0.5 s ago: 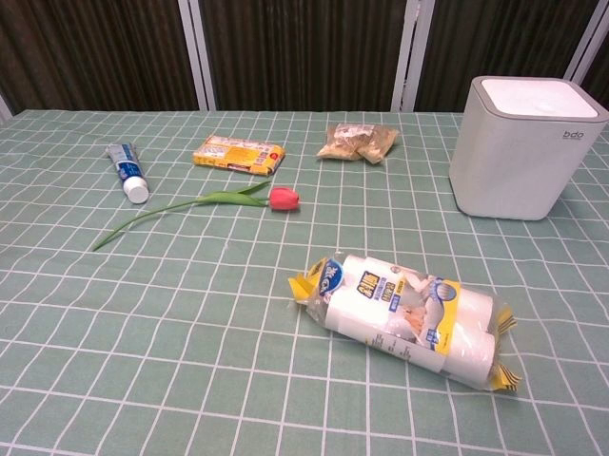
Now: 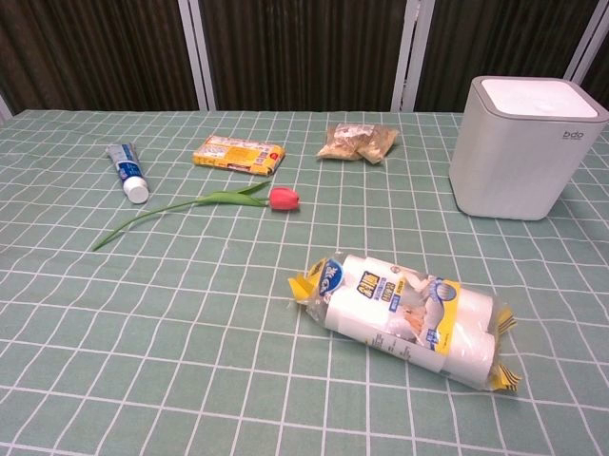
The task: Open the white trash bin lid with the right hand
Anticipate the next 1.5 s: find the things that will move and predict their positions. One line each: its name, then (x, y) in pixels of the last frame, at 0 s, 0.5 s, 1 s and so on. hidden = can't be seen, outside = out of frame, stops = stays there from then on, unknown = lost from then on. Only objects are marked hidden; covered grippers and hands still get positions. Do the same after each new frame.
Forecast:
white trash bin lid: (539, 98) (539, 98) (540, 93) (537, 69)

